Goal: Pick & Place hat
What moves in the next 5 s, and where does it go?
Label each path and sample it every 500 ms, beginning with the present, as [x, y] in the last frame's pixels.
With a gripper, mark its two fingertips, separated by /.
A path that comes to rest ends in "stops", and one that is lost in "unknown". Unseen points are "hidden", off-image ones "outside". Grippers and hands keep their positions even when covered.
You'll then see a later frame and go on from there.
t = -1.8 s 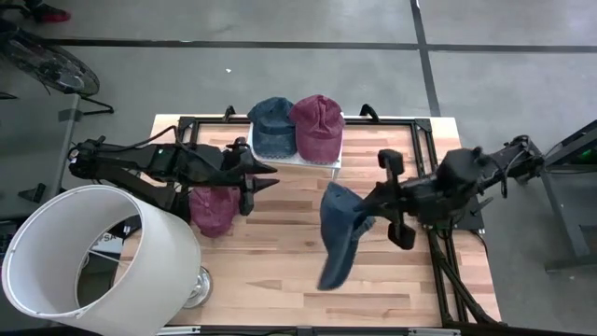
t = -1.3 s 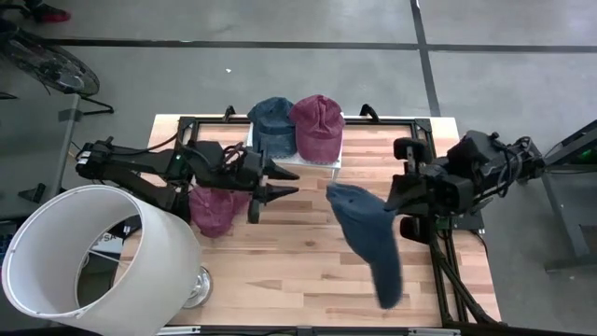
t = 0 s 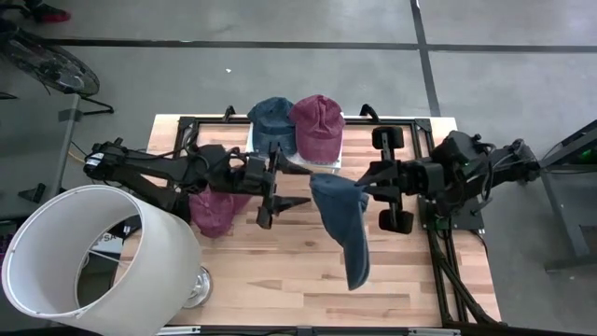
blue baseball cap: [342, 222] [340, 217] [338, 215] [336, 215] [336, 207] [317, 184] [319, 183] [293, 153] [294, 133] [290, 124] [279, 123]
robot's left gripper: [313, 173]/[310, 198] [312, 165]/[312, 190] [317, 168]/[317, 193] [317, 172]/[317, 187] [317, 179]/[317, 180] [314, 171]/[314, 173] [303, 159]/[304, 160] [292, 136]/[292, 138] [283, 118]/[284, 119] [277, 104]/[277, 105] [263, 97]/[263, 98]
robot's right gripper: [359, 189]/[359, 188] [354, 181]/[354, 181] [347, 181]/[347, 181] [346, 181]/[346, 181] [344, 178]/[344, 176] [348, 153]/[348, 138] [359, 150]/[359, 130] [352, 156]/[353, 137] [349, 162]/[350, 144] stops

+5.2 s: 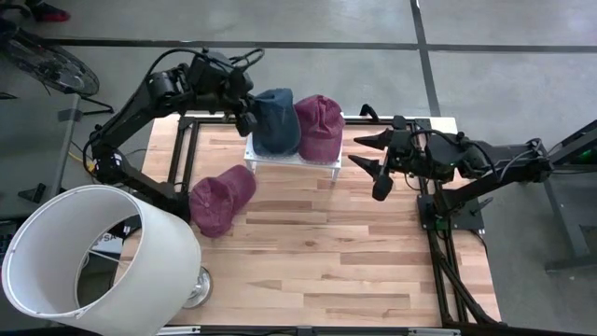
robot's left gripper: [260, 101]/[261, 102] [263, 108]/[263, 109] [264, 104]/[265, 105] [267, 105]/[268, 106] [268, 101]/[268, 102] [268, 99]/[269, 100] [271, 103]/[271, 104] [270, 101]/[271, 102] [273, 97]/[276, 102] [274, 95]/[277, 100] [272, 88]/[277, 98]
robot's right gripper: [348, 156]/[353, 141] [348, 153]/[354, 138] [348, 153]/[354, 139] [337, 148]/[345, 136] [342, 132]/[351, 132] [343, 134]/[350, 136] [337, 136]/[343, 137] stops

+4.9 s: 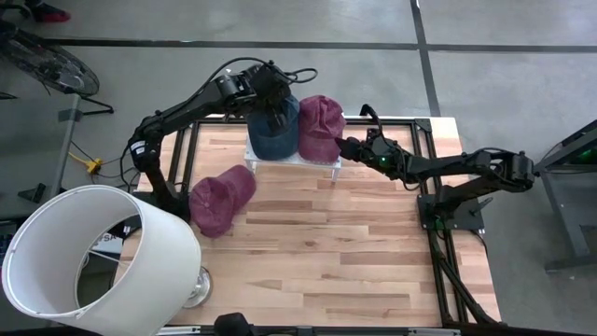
robot's left gripper: [275, 92]/[278, 100] [269, 79]/[276, 91] [265, 77]/[272, 90] [263, 79]/[271, 92] [266, 86]/[274, 99] [271, 99]/[279, 112] [277, 126]/[286, 138] [260, 157]/[270, 167] [246, 185]/[257, 193] [231, 196]/[243, 202] [220, 199]/[232, 204]
robot's right gripper: [334, 138]/[340, 140] [334, 139]/[339, 140] [334, 139]/[339, 141] [333, 140]/[338, 141] [331, 142]/[336, 142] [341, 141]/[343, 137] [358, 151]/[358, 142] [370, 158]/[369, 147] [375, 161]/[373, 150] stops

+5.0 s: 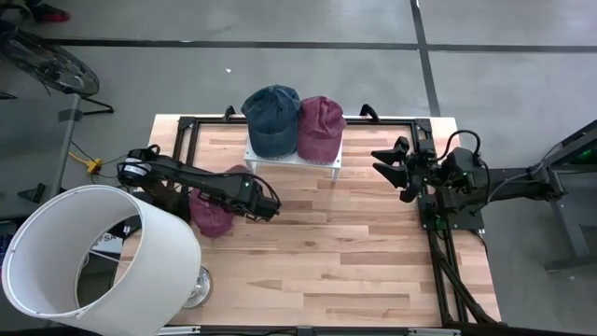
maroon baseball cap: [220, 200] [220, 200] [220, 200] [220, 200] [220, 201] [225, 209] [239, 221] [253, 225] [274, 237] [281, 238] [279, 239]
robot's left gripper: [220, 199]/[232, 204] [207, 202]/[225, 208] [213, 209]/[230, 217] [221, 211]/[233, 217] [225, 215]/[226, 215] [228, 221]/[229, 221] [248, 231]/[248, 231] [263, 235]/[263, 235] [280, 249]/[280, 249] [280, 250]/[280, 250] [268, 253]/[268, 253]
robot's right gripper: [372, 164]/[371, 153] [372, 164]/[370, 154] [371, 165]/[370, 155] [371, 165]/[370, 155] [371, 165]/[370, 155] [371, 167]/[369, 156] [370, 168]/[368, 158] [363, 171]/[362, 160] [360, 171]/[360, 159] [354, 191]/[353, 178] [333, 221]/[330, 207]

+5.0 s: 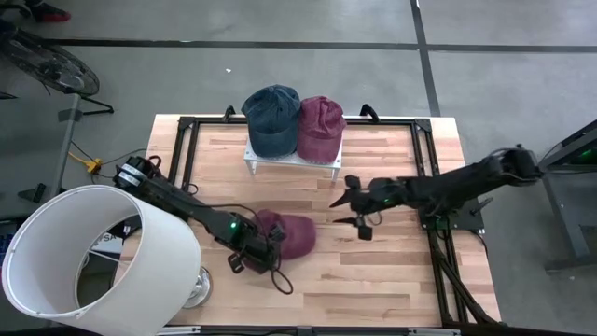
maroon baseball cap: [279, 239] [279, 237] [278, 236] [278, 235] [277, 235] [276, 230] [282, 215] [288, 200] [304, 187] [335, 177] [366, 167]
robot's left gripper: [268, 253]/[268, 253] [265, 253]/[265, 253] [265, 250]/[265, 250] [266, 248]/[266, 248] [266, 248]/[266, 248] [266, 248]/[266, 249] [274, 234]/[274, 239] [287, 217]/[289, 224] [293, 178]/[297, 185] [292, 160]/[297, 166] [295, 143]/[300, 150]
robot's right gripper: [333, 221]/[330, 207] [316, 235]/[320, 229] [312, 232]/[319, 231] [308, 233]/[315, 234] [305, 231]/[309, 231] [304, 231]/[304, 231] [304, 232]/[305, 232] [308, 229]/[308, 229] [336, 202]/[337, 202] [368, 181]/[368, 180] [414, 187]/[414, 186]

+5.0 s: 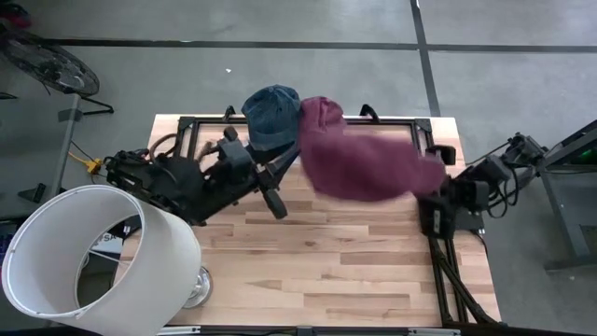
maroon baseball cap: [366, 167] [364, 192] [366, 156] [367, 139] [367, 151] [367, 163] [368, 172] [370, 175] [367, 170] [358, 154] [335, 159]
robot's left gripper: [295, 143]/[300, 150] [298, 144]/[303, 151] [321, 169]/[326, 181] [320, 150]/[335, 178] [320, 133]/[340, 155] [324, 127]/[344, 149] [341, 138]/[357, 164] [346, 146]/[355, 160] [350, 151]/[352, 155] [344, 146]/[346, 149] [328, 142]/[330, 146]
robot's right gripper: [414, 187]/[414, 186] [413, 197]/[413, 196] [410, 179]/[410, 179] [408, 168]/[409, 167] [407, 170]/[407, 170] [404, 184]/[404, 184] [410, 201]/[410, 200] [409, 202]/[408, 201] [408, 201]/[408, 200] [403, 191]/[402, 186] [387, 165]/[390, 155]

